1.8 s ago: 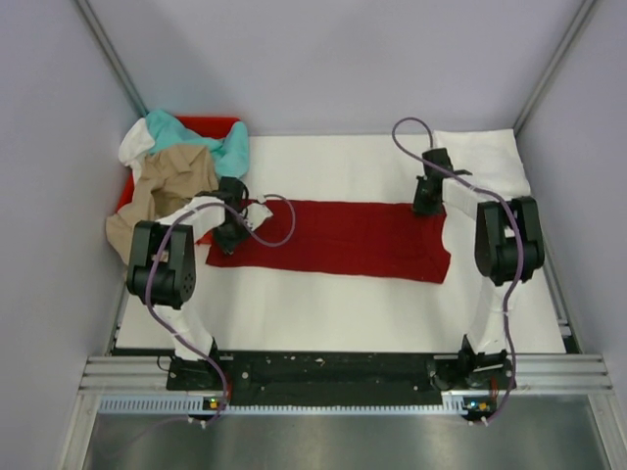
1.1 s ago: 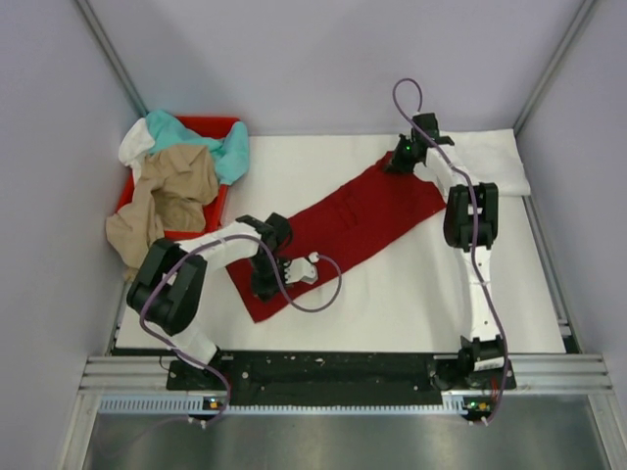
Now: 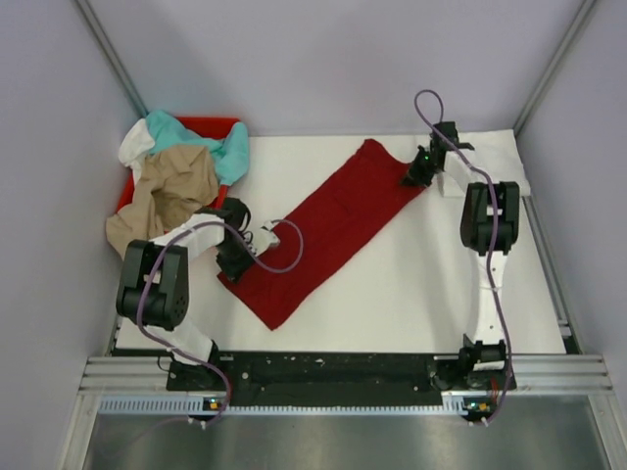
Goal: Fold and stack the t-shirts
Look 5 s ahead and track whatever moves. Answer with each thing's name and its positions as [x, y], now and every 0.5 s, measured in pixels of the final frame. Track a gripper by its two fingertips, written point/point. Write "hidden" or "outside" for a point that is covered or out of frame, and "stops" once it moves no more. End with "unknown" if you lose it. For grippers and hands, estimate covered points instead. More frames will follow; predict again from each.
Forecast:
dark red t-shirt: [324, 232] [337, 237] [332, 238] [336, 237] [337, 241] [344, 228] [348, 217] [349, 215] stops
robot's left gripper: [237, 283]/[238, 284] [260, 312]/[261, 316] [253, 282]/[251, 297] [259, 298]/[249, 322] [254, 310]/[254, 310] [277, 274]/[277, 274] [305, 217]/[305, 217] [305, 221]/[306, 223] [293, 180]/[299, 187] [290, 250]/[287, 265] [292, 255]/[288, 269]
robot's right gripper: [400, 184]/[400, 184] [385, 160]/[392, 164] [327, 263]/[331, 239] [332, 347]/[324, 324] [320, 345]/[320, 345] [335, 291]/[336, 291] [373, 245]/[373, 245] [371, 240]/[375, 239] [389, 206]/[402, 204] [349, 289]/[355, 266] [355, 284]/[356, 281]

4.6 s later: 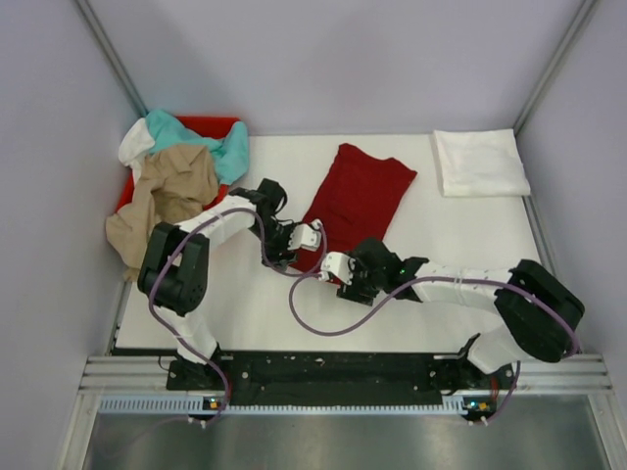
dark red t-shirt: [350, 214] [354, 212] [345, 240] [338, 261] [344, 249] [349, 242] [349, 241] [347, 240] [353, 227] [380, 205] [418, 181]
robot's left gripper: [290, 253]/[286, 271] [291, 257]/[291, 259] [277, 283]/[277, 283] [279, 265]/[279, 265] [319, 202]/[319, 202] [319, 169]/[328, 182] [315, 211]/[322, 221] [311, 237]/[317, 242] [305, 235]/[314, 242] [278, 207]/[292, 218] [269, 210]/[285, 226]
robot's right gripper: [352, 294]/[356, 272] [356, 283]/[356, 282] [354, 303]/[354, 302] [369, 276]/[369, 276] [394, 232]/[394, 232] [413, 228]/[422, 231] [399, 237]/[419, 250] [382, 235]/[390, 244] [381, 212]/[382, 212] [403, 179]/[404, 179] [438, 145]/[438, 145]

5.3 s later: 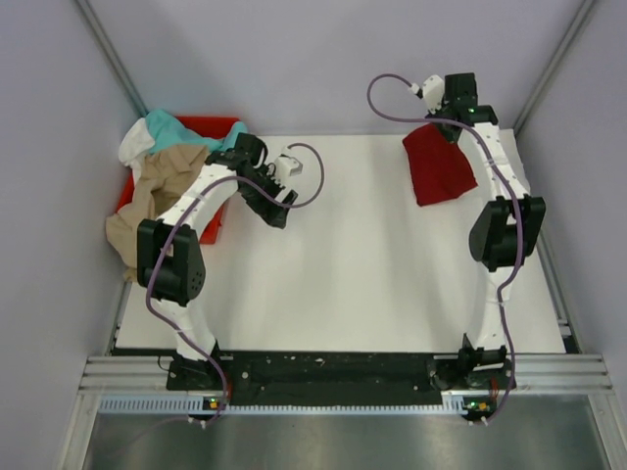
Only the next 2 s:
dark red t-shirt: [438, 164] [448, 158] [458, 155] [467, 151] [467, 155]
robot's right gripper: [453, 131]/[454, 131] [469, 121]/[470, 121] [487, 121]/[488, 120] [503, 115]/[504, 114] [517, 109]/[550, 93]

